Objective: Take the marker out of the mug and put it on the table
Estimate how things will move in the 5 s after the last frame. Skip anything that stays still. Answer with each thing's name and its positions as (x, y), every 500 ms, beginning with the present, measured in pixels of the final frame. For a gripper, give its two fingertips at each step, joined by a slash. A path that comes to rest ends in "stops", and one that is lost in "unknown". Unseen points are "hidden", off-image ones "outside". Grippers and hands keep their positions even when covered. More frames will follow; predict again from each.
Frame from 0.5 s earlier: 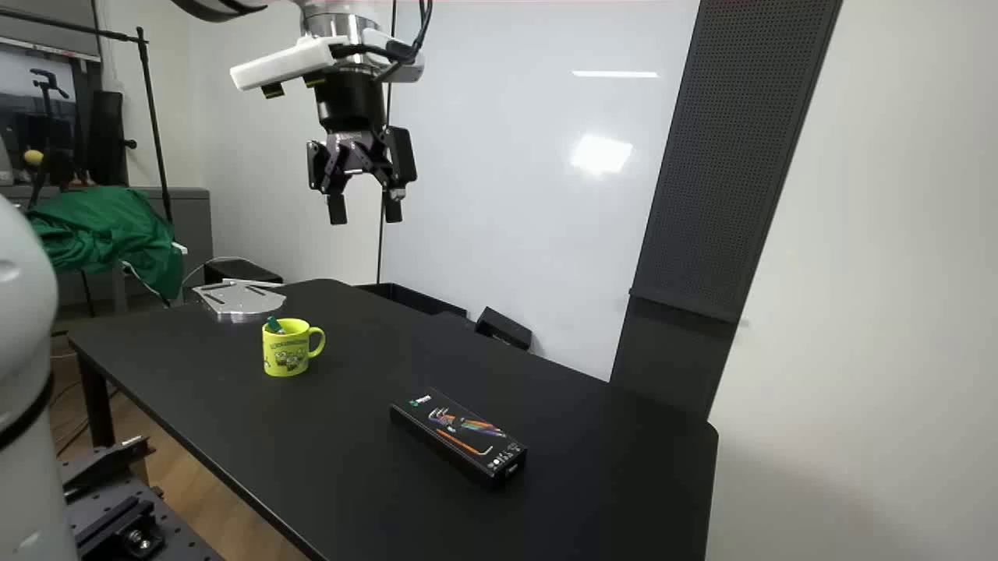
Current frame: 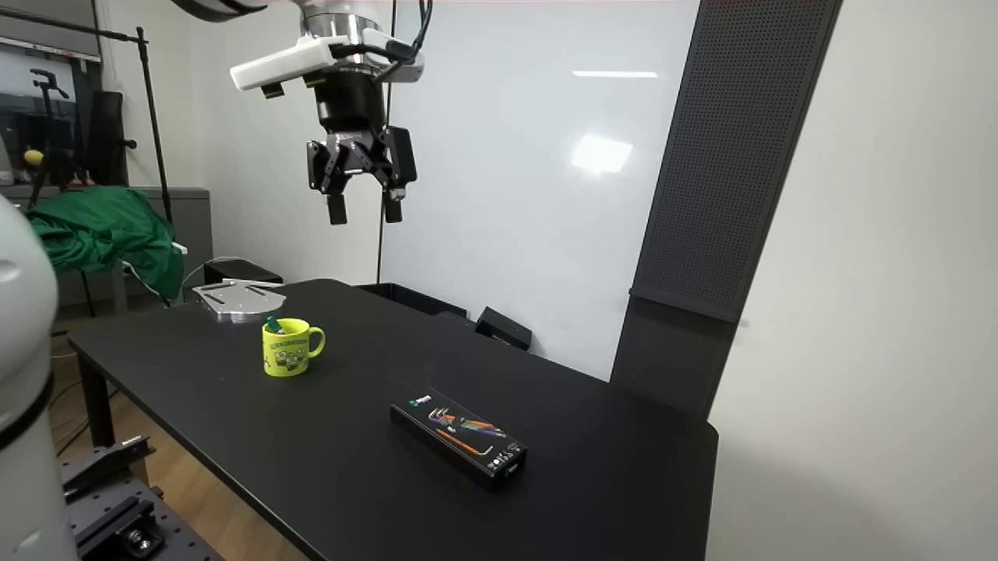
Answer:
gripper: (394, 221)/(343, 223) (402, 219)/(351, 222) (437, 215)/(391, 220) (386, 204)/(344, 208) (332, 203)/(289, 206) (337, 204)/(294, 207) (324, 238)/(281, 244) (319, 264)/(279, 274) (308, 278)/(271, 292) (302, 288)/(265, 303) (301, 294)/(265, 309)

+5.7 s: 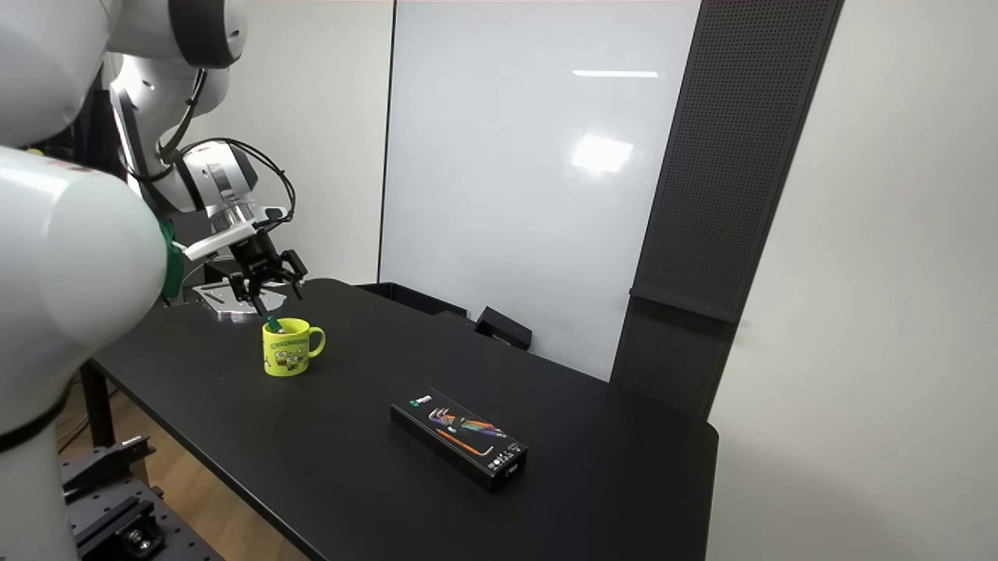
green marker: (284, 343) (284, 343) (284, 343) (286, 342) (294, 335) (316, 309) (333, 289) (332, 297) (322, 336) (310, 382) (299, 408)
yellow-green printed mug: (289, 347) (289, 347) (289, 347) (289, 347) (294, 347) (309, 347) (320, 346) stops
gripper: (301, 299)/(266, 314) (300, 302)/(265, 316) (297, 306)/(263, 319) (288, 316)/(272, 322) (284, 319)/(277, 322) (311, 290)/(305, 292) (330, 260)/(323, 262) (331, 269)/(323, 271) (331, 306)/(323, 307) (321, 352)/(314, 351) (317, 380)/(311, 378)

